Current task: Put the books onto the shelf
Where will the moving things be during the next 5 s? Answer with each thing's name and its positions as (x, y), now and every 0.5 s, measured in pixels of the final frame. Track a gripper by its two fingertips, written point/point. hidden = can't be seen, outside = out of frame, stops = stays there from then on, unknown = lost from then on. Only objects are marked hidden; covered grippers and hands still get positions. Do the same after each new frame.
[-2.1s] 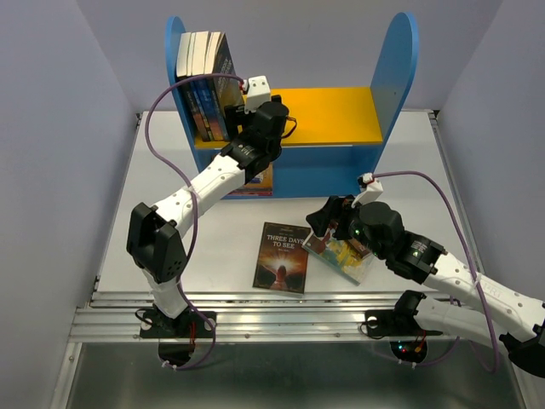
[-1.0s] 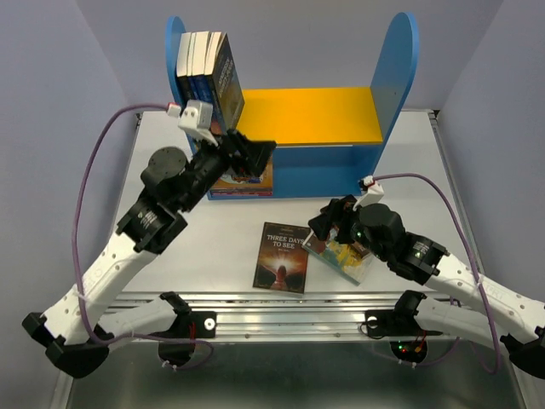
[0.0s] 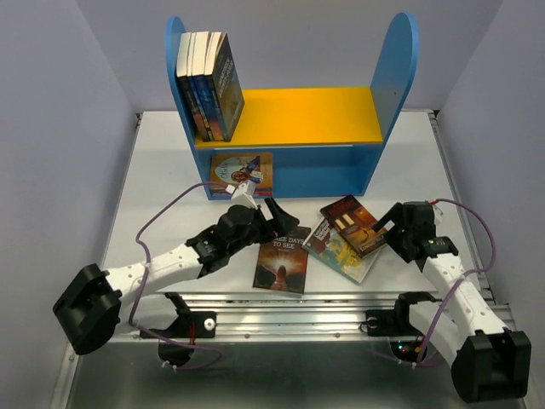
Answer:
brown and orange book: (355, 225) (355, 225) (354, 225) (352, 225) (351, 224) (351, 223) (349, 222) (338, 223) (332, 222) stops
robot's left gripper: (277, 226)/(298, 219) (293, 214)/(315, 207) (295, 213)/(317, 206) (295, 210)/(317, 203) (293, 212)/(314, 205) (290, 211)/(310, 205) (286, 220)/(305, 214) (272, 231)/(287, 228) (281, 242)/(294, 239) (289, 232)/(297, 232) (295, 229)/(301, 230)
robot's right gripper: (374, 228)/(395, 248) (373, 235)/(388, 258) (372, 225)/(382, 247) (376, 231)/(380, 242) (378, 234)/(379, 238) (380, 232)/(382, 235) (374, 219)/(375, 221) (361, 215)/(361, 216) (362, 207)/(362, 208) stops

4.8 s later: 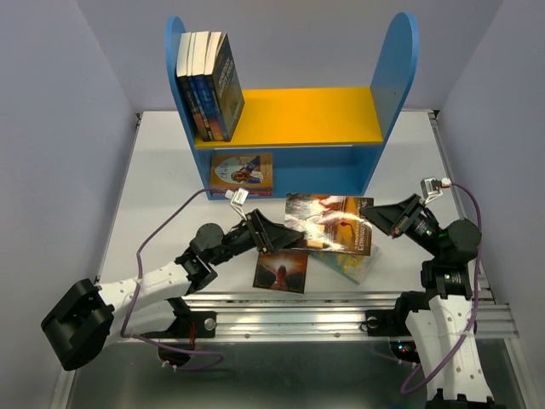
brown and orange book: (329, 223) (328, 222) (328, 218) (328, 216) (334, 213) (332, 214) (309, 213) (294, 199) (279, 185) (268, 176) (260, 172)
robot's left gripper: (293, 232)/(301, 232) (300, 227)/(301, 227) (301, 222)/(301, 222) (300, 219)/(300, 219) (307, 218)/(308, 218) (261, 221)/(277, 214) (217, 242)/(236, 228) (209, 243)/(229, 229) (209, 245)/(231, 230) (205, 239)/(227, 223) (203, 235)/(224, 219)
robot's right gripper: (361, 207)/(361, 208) (359, 210)/(359, 210) (355, 214)/(356, 219) (354, 220)/(353, 222) (353, 222)/(353, 222) (349, 221)/(349, 222) (324, 217)/(325, 218) (308, 199)/(308, 200) (295, 184)/(295, 184) (283, 182)/(283, 182) (274, 177)/(275, 177)

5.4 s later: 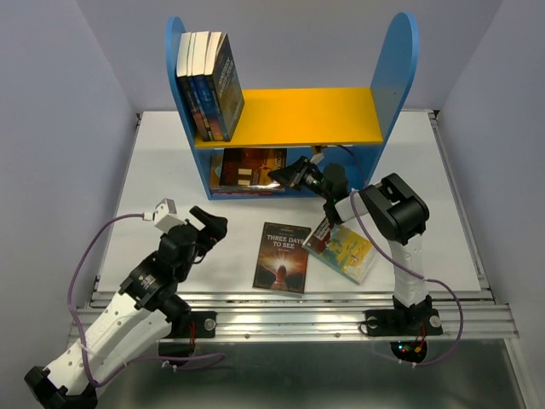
brown and orange book: (253, 169) (249, 168) (245, 167) stops
robot's right gripper: (269, 173)/(270, 174) (264, 173)/(265, 174) (260, 171)/(261, 172) (256, 172)/(257, 173) (255, 170)/(258, 173) (257, 170)/(261, 173) (262, 171)/(267, 175) (267, 172)/(273, 176) (272, 172)/(277, 175) (271, 172)/(274, 174) (269, 169)/(272, 172)

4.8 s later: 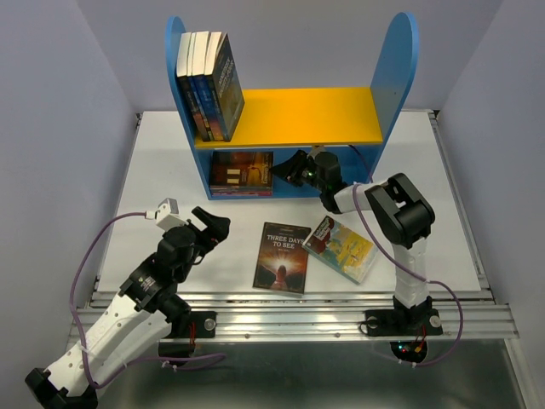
yellow and teal book: (341, 250) (341, 250) (341, 250) (341, 250) (341, 250) (341, 250) (341, 250) (341, 250) (342, 250) (334, 249) (330, 248)
robot's left gripper: (206, 234)/(227, 219) (206, 234)/(227, 219) (206, 234)/(227, 219) (207, 234)/(227, 220) (213, 236)/(234, 223) (250, 252)/(269, 242) (287, 229)/(310, 228) (311, 263)/(334, 260) (319, 269)/(340, 258) (312, 257)/(329, 242) (309, 254)/(322, 244)
robot's right gripper: (269, 170)/(272, 173) (269, 171)/(272, 173) (268, 169)/(271, 172) (269, 170)/(276, 175) (282, 179)/(296, 188) (318, 206)/(337, 217) (351, 235)/(371, 252) (362, 229)/(386, 245) (352, 225)/(373, 239) (338, 239)/(354, 249) (334, 242)/(343, 248)

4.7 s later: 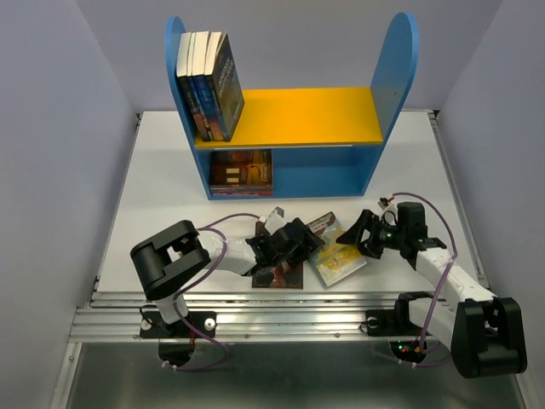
yellow and teal book: (330, 249) (329, 248) (329, 243) (328, 226) (325, 219) (321, 220) (302, 220) (271, 217) (268, 206) (269, 196) (270, 194)
robot's left gripper: (309, 254)/(324, 242) (309, 254)/(322, 244) (308, 254)/(326, 239) (292, 238)/(307, 224) (286, 232)/(303, 221) (299, 216)/(311, 210) (292, 214)/(295, 213) (254, 210)/(257, 207) (251, 200)/(254, 196) (256, 193)/(258, 189) (257, 189)/(259, 185)
robot's right gripper: (335, 241)/(348, 249) (335, 244)/(343, 250) (337, 247)/(339, 248) (336, 228)/(337, 228) (337, 225)/(337, 225) (331, 228)/(330, 228) (322, 222)/(325, 225) (324, 221)/(333, 227) (311, 221)/(316, 230) (295, 217)/(300, 230) (290, 207)/(292, 221)

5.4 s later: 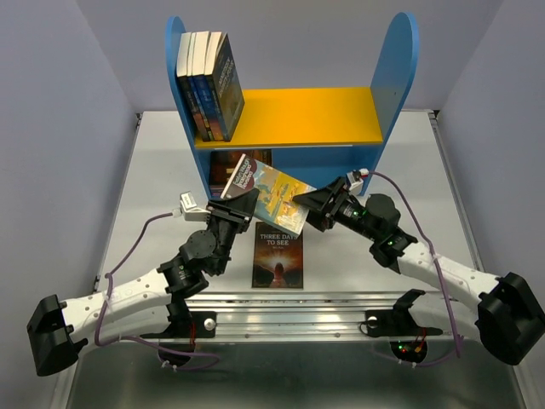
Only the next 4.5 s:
yellow and teal book: (268, 195) (267, 195) (266, 194) (264, 196) (269, 215) (276, 218) (272, 208) (267, 195) (261, 181) (254, 174)
robot's left gripper: (253, 192)/(255, 188) (250, 192)/(252, 188) (251, 193)/(252, 189) (249, 193)/(251, 189) (246, 226)/(255, 209) (232, 252)/(246, 234) (221, 251)/(234, 233) (211, 249)/(223, 231) (209, 248)/(221, 230) (207, 247)/(219, 229)
robot's right gripper: (293, 197)/(296, 210) (294, 196)/(296, 204) (293, 197)/(294, 203) (292, 194)/(292, 197) (294, 211)/(294, 213) (300, 215)/(300, 218) (295, 203)/(296, 207) (289, 190)/(290, 194) (285, 178)/(285, 182) (276, 170)/(276, 174)

